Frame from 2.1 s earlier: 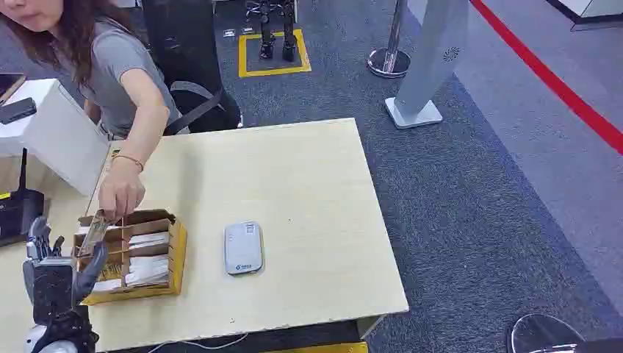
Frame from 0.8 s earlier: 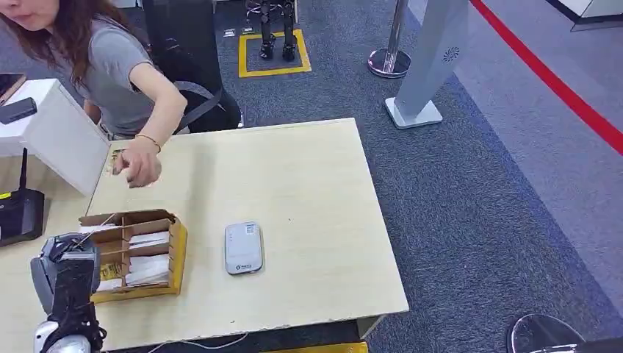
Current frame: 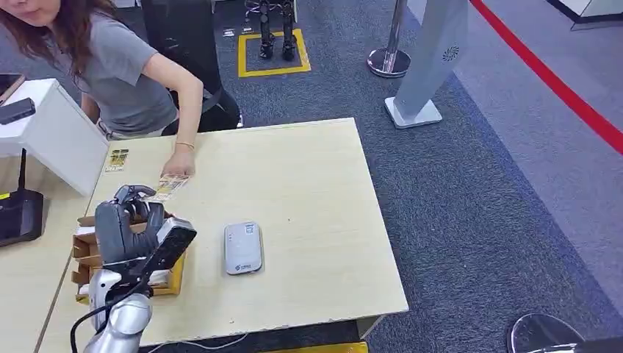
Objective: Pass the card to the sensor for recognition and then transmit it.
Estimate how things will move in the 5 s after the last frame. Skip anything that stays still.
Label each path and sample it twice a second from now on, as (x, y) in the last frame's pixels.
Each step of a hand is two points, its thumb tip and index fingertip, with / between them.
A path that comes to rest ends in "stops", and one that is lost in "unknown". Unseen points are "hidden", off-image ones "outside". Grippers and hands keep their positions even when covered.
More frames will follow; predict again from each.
gold printed card in clear sleeve: (166, 189) (213, 211) (225, 231) (237, 251) (228, 254) (220, 249) (188, 220) (147, 211) (109, 211) (117, 196) (161, 163)
five-fingered robot hand: (157, 205)/(153, 191) (204, 222)/(206, 212) (217, 240)/(220, 229) (230, 258)/(235, 247) (219, 264)/(221, 253) (211, 261)/(212, 250) (178, 236)/(179, 224) (140, 230)/(140, 217) (105, 230)/(103, 217) (102, 230)/(86, 211) (115, 232)/(66, 195)
human hand: (165, 175)/(164, 181) (165, 176)/(165, 184) (164, 176)/(165, 184) (164, 176)/(165, 184) (164, 176)/(165, 184) (175, 180)/(173, 189) (184, 184)/(180, 195) (153, 188)/(144, 194) (113, 193)/(99, 191) (120, 182)/(110, 179) (164, 151)/(169, 154)

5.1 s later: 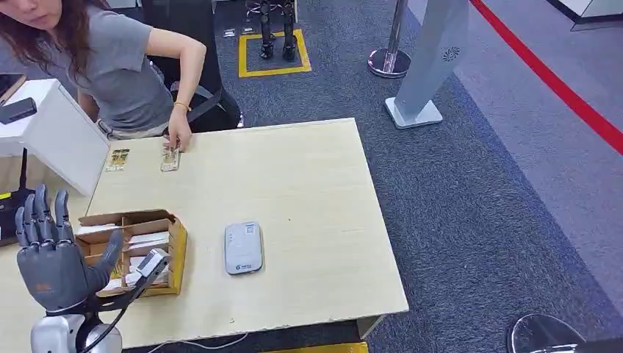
five-fingered robot hand: (118, 232)/(62, 192) (122, 254)/(76, 212) (126, 277)/(89, 232) (126, 295)/(95, 250) (110, 302)/(75, 256) (102, 314)/(67, 267) (116, 318)/(91, 272) (121, 310)/(110, 282) (123, 308)/(111, 279) (124, 308)/(110, 276) (122, 302)/(112, 274)
human hand: (172, 145)/(181, 149) (167, 147)/(172, 156) (163, 148)/(164, 163) (159, 149)/(157, 169) stops

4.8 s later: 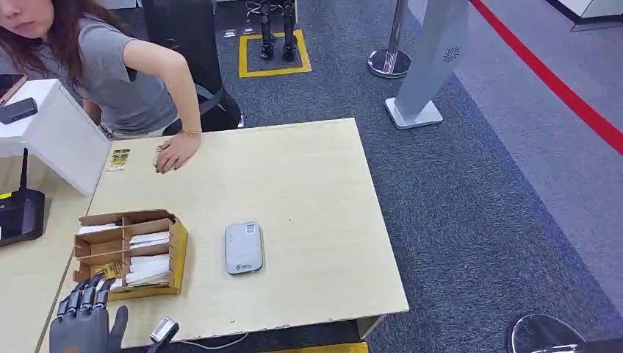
gold printed card in clear sleeve: hidden hidden hidden hidden (152, 270) (149, 276) (147, 282) stops
five-fingered robot hand: (123, 307)/(112, 280) (122, 295)/(111, 266) (122, 286)/(110, 258) (126, 281)/(108, 250) (108, 282)/(86, 249) (111, 279)/(94, 249) (123, 281)/(110, 257) (114, 300)/(104, 274) (85, 312)/(80, 290) (101, 295)/(94, 275) (113, 284)/(107, 259)
human hand: (159, 149)/(157, 169) (159, 149)/(157, 169) (159, 149)/(157, 169) (158, 163)/(158, 180) (157, 231)/(167, 238) (157, 268)/(170, 275) (157, 276)/(175, 287) (162, 263)/(183, 273) (185, 203)/(202, 213) (167, 164)/(168, 181) (160, 148)/(155, 168)

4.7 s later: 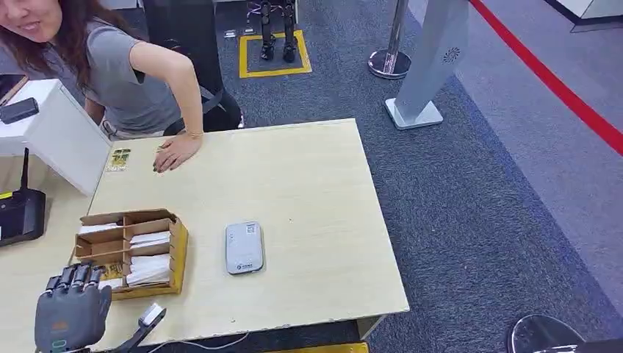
five-fingered robot hand: (107, 288)/(100, 268) (117, 281)/(111, 252) (104, 284)/(99, 250) (77, 292)/(72, 257) (77, 297)/(71, 264) (93, 301)/(88, 271) (109, 301)/(106, 272) (126, 295)/(124, 266) (134, 297)/(132, 272) (139, 297)/(138, 273) (142, 296)/(141, 271)

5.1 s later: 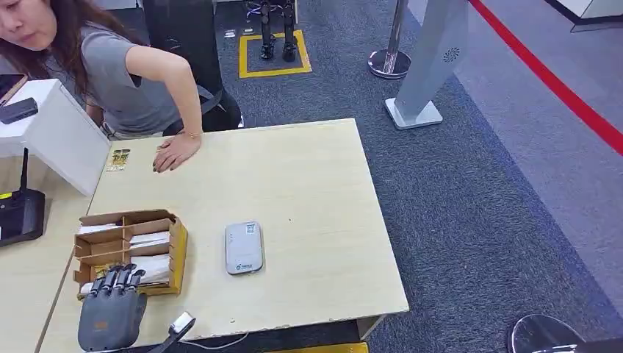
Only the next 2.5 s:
gold printed card in clear sleeve: (147, 282) (149, 284) (151, 283) (154, 279) (146, 224) (77, 179)
five-fingered robot hand: (143, 295)/(142, 271) (145, 292)/(144, 278) (147, 293)/(147, 279) (150, 288)/(150, 275) (142, 239)/(140, 225) (74, 195)/(71, 181)
human hand: (160, 148)/(155, 168) (160, 148)/(155, 168) (160, 148)/(155, 168) (159, 148)/(154, 167) (150, 147)/(160, 170) (115, 152)/(113, 173)

